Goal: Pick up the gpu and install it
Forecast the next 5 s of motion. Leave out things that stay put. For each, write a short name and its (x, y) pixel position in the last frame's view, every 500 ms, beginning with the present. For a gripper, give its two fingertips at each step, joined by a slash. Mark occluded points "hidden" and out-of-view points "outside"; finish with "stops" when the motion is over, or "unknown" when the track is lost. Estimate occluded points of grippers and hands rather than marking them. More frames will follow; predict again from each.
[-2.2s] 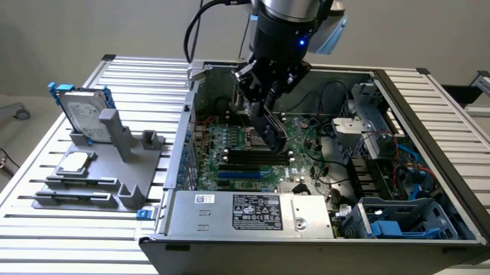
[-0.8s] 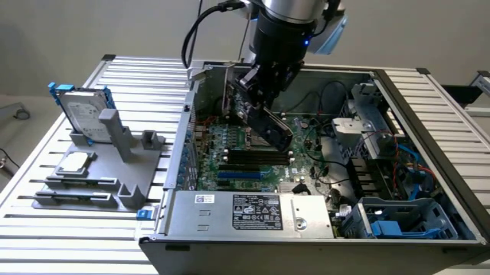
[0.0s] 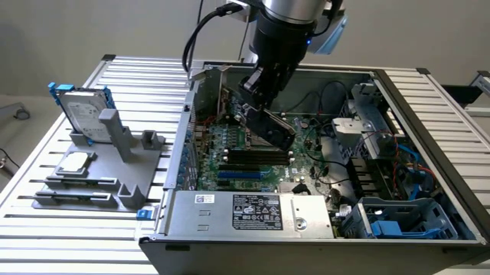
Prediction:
graphics card with black cooler: (256, 121) (256, 121) (256, 122) (255, 122) (255, 123) (255, 122) (255, 122) (255, 123) (256, 126) (256, 132) (255, 137)
gripper: (262, 111)/(256, 116) (261, 112)/(256, 117) (260, 113)/(256, 118) (260, 114)/(257, 120) (259, 115)/(257, 121) (259, 115)/(257, 121) (258, 114)/(258, 120) (259, 115)/(259, 121) (259, 118)/(259, 124) (259, 123)/(259, 129) (259, 129)/(259, 136)

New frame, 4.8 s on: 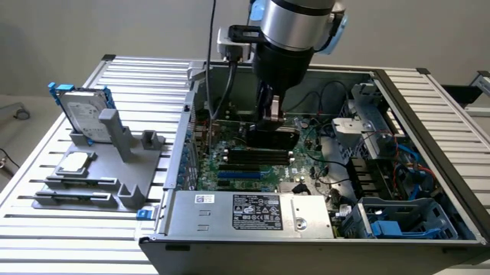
graphics card with black cooler: (256, 135) (254, 140) (251, 144) (248, 147) (245, 149) (244, 150) (243, 151) (243, 152) (242, 154) stops
gripper: (259, 126)/(259, 133) (258, 133)/(259, 140) (255, 137)/(256, 144) (251, 140)/(252, 147) (249, 141)/(250, 149) (249, 142)/(250, 149) (248, 143)/(248, 150) (248, 144)/(248, 151) (247, 146)/(247, 153) stops

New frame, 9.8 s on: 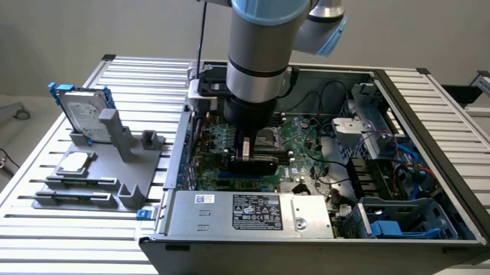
gripper: (241, 157)/(241, 164) (240, 157)/(240, 164) (240, 158)/(240, 165) (240, 158)/(240, 165) (240, 159)/(240, 166) (240, 159)/(240, 166) (239, 160)/(240, 167) (239, 159)/(240, 167) (240, 152)/(240, 169) (240, 145)/(240, 163) (240, 138)/(240, 156)

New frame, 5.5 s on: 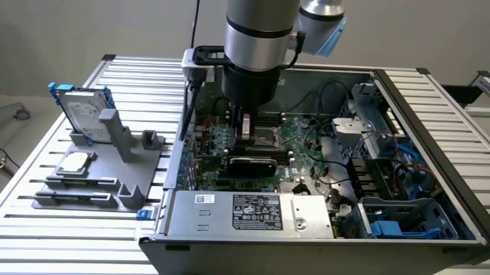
gripper: (240, 139)/(240, 150) (240, 142)/(240, 146) (240, 144)/(240, 144) (240, 144)/(240, 144) (240, 144)/(240, 144) (237, 145)/(237, 145) (235, 148)/(235, 148) (236, 150)/(236, 150) stops

